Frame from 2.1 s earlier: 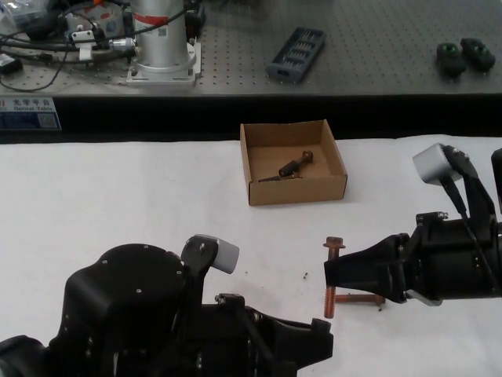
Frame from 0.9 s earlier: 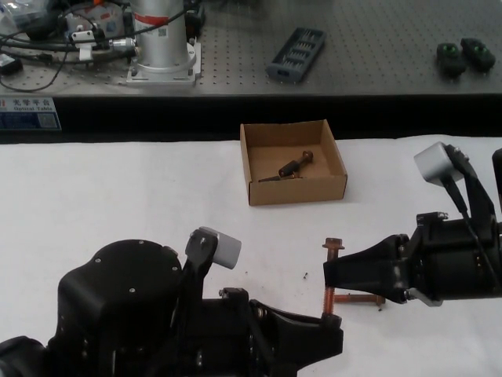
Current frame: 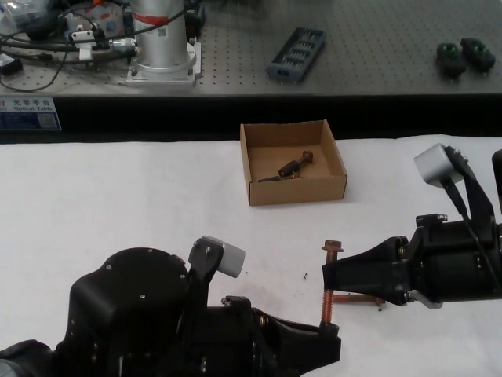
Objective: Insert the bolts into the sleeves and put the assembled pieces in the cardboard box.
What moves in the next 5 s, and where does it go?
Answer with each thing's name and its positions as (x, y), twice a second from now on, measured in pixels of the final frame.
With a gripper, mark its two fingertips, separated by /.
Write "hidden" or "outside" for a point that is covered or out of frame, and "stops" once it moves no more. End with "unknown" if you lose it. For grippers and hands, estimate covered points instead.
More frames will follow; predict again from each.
copper-colored flange bolt: (329, 281) (328, 273) (328, 274) (328, 276) (327, 261) (326, 246) (312, 244) (292, 228) (268, 161) (281, 154) (274, 150)
black cylindrical sleeve: (327, 340) (323, 330) (323, 329) (324, 319) (322, 302) (320, 285) (307, 265) (295, 218) (270, 157) (285, 149) (278, 144)
robot's left gripper: (328, 336)/(338, 342) (323, 324)/(332, 330) (323, 324)/(333, 329) (324, 316)/(334, 322) (325, 307)/(335, 314) (328, 297)/(337, 304) (306, 265)/(317, 272) (287, 204)/(299, 210) (272, 151)/(282, 156) (289, 148)/(298, 152) (277, 133)/(285, 137)
robot's right gripper: (330, 275)/(333, 275) (329, 271)/(331, 270) (330, 271)/(332, 271) (330, 274)/(332, 273) (329, 274)/(333, 273) (344, 276)/(357, 279) (363, 237)/(376, 241) (384, 294)/(400, 292) (410, 333)/(421, 329) outside/(452, 374) outside/(469, 373)

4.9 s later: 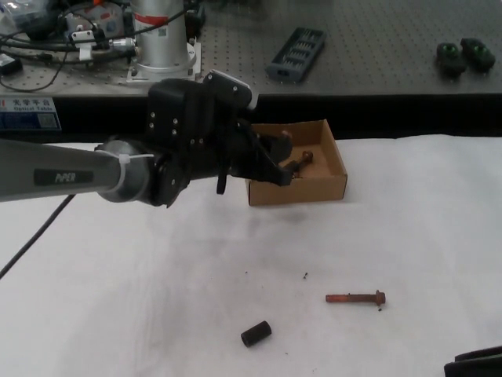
copper-colored flange bolt: (277, 151) (267, 146) (265, 156) (271, 140) (278, 138) (283, 155) (286, 159) hidden hidden (287, 159) (287, 159)
black cylindrical sleeve: (281, 145) (271, 141) (270, 152) (276, 136) (282, 134) (284, 153) (281, 163) hidden hidden hidden hidden
robot's left gripper: (279, 135)/(288, 139) (274, 135)/(282, 141) (274, 139)/(282, 145) (279, 127)/(287, 132) (285, 132)/(293, 137) (284, 132)/(302, 143) (298, 155)/(312, 172) (354, 202)/(360, 224) (366, 252)/(370, 275) (374, 288)/(376, 311) (376, 283)/(378, 299)
robot's right gripper: outside/(469, 372) outside/(469, 373) outside/(469, 373) outside/(469, 373) outside outside (459, 334)/(471, 331) outside outside outside outside

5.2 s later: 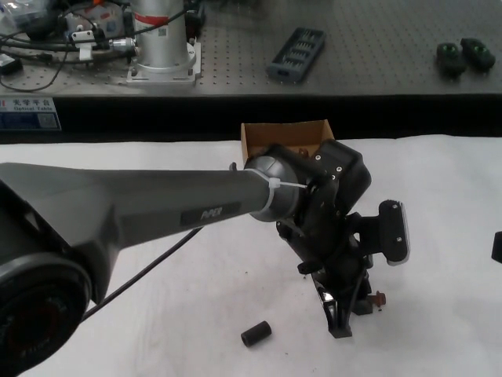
copper-colored flange bolt: (358, 300) (349, 256) (340, 212) (299, 126) (190, 60) (164, 44) (167, 36) (171, 36) (190, 112) (220, 155) (223, 187)
robot's left gripper: (374, 287)/(376, 303) (375, 286)/(376, 294) (362, 263)/(364, 269) (315, 101)/(320, 102) (195, 44)/(201, 45) (166, 28)/(171, 28) (175, 16)/(179, 17) (176, 12)/(180, 13) (188, 83)/(192, 83) (232, 135)/(236, 137) (227, 162)/(231, 165)
robot's right gripper: outside outside outside (473, 293)/(490, 298) (305, 300)/(321, 308) (255, 356)/(269, 344) (252, 364)/(264, 351) (256, 364)/(265, 345) (280, 355)/(284, 335) (276, 311)/(279, 293) (284, 328)/(286, 310)

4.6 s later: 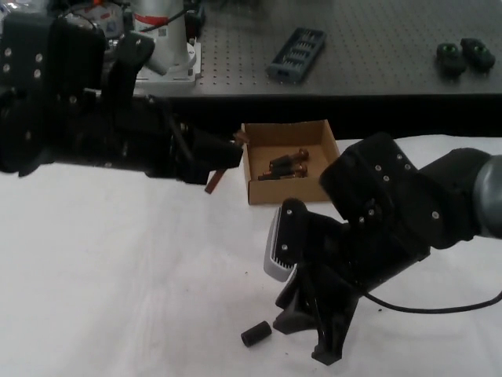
copper-colored flange bolt: (226, 161) (223, 194) (220, 213) (209, 231) (205, 239) (207, 238) (206, 234) (206, 236) (206, 227) (205, 206) (203, 185)
black cylindrical sleeve: (256, 334) (256, 334) (256, 334) (256, 334) (256, 334) (256, 334) (256, 334) (255, 332) (261, 317) (278, 285) (295, 253)
robot's left gripper: (234, 141)/(238, 143) (225, 169)/(229, 172) (230, 194)/(233, 197) (212, 223)/(215, 226) (212, 223)/(215, 226) (215, 225)/(218, 227) (213, 217)/(216, 220) (213, 220)/(216, 223) (213, 209)/(216, 212) (212, 206)/(215, 208) (209, 186)/(213, 189)
robot's right gripper: (281, 324)/(283, 306) (286, 324)/(288, 304) (276, 300)/(280, 279) (263, 332)/(265, 310) (254, 338)/(253, 316) (257, 330)/(253, 307) (261, 343)/(255, 320) (260, 344)/(253, 325) (256, 339)/(252, 325) (243, 328)/(243, 316) (294, 238)/(296, 231)

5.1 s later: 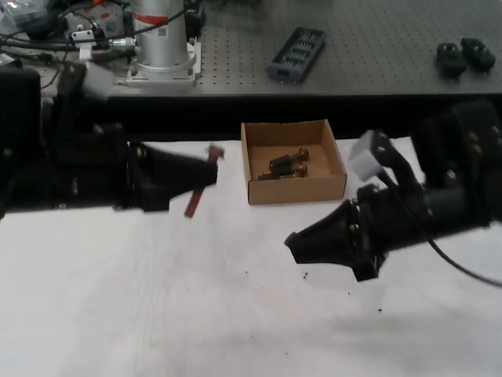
copper-colored flange bolt: (203, 181) (244, 169) (284, 158) (319, 151) (330, 160) (336, 165) (337, 167) (337, 173) (341, 174) (342, 177) (344, 178)
black cylindrical sleeve: (298, 247) (312, 241) (327, 235) (338, 230) (339, 227) (337, 227) (336, 229) (336, 228) (339, 224) stops
robot's left gripper: (209, 170)/(213, 173) (266, 145)/(271, 146) (315, 136)/(320, 136) (317, 136)/(323, 136) (339, 153)/(344, 153) (336, 151)/(342, 151) (337, 152)/(342, 152) (337, 157)/(343, 157) (339, 159)/(345, 159) (347, 168)/(352, 168) (346, 171)/(352, 171)
robot's right gripper: (297, 244)/(300, 237) (327, 222)/(331, 218) (333, 239)/(338, 236) (334, 236)/(338, 232) (335, 232)/(339, 229) (333, 236)/(336, 233) (331, 238)/(334, 234) (332, 237)/(335, 233) (336, 234)/(339, 230) stops

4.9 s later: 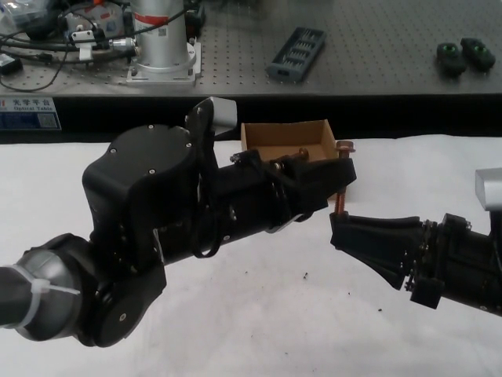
copper-colored flange bolt: (342, 179) (350, 174) (328, 189) (331, 186) (335, 183) (347, 161) (352, 147) (351, 143) (347, 131) (327, 108) (316, 116)
black cylindrical sleeve: (340, 228) (349, 220) (342, 226) (346, 223) (351, 219) (364, 204) (364, 180) (354, 152) (342, 122) (322, 100) (311, 110)
robot's left gripper: (347, 171)/(352, 171) (354, 166)/(359, 167) (323, 181)/(328, 181) (330, 189)/(335, 190) (340, 220)/(361, 234) (289, 206)/(309, 216) (283, 225)/(303, 237) (281, 211)/(301, 222) (282, 207)/(300, 216) (291, 215)/(303, 224) (292, 215)/(303, 224)
robot's right gripper: (337, 234)/(340, 230) (346, 225)/(348, 222) (344, 229)/(347, 225) (342, 236)/(344, 231) (349, 228)/(351, 224) (359, 208)/(359, 202) (365, 207)/(363, 200) (359, 202)/(359, 196) (344, 128)/(347, 128) (321, 95)/(324, 98) (305, 102)/(309, 105)

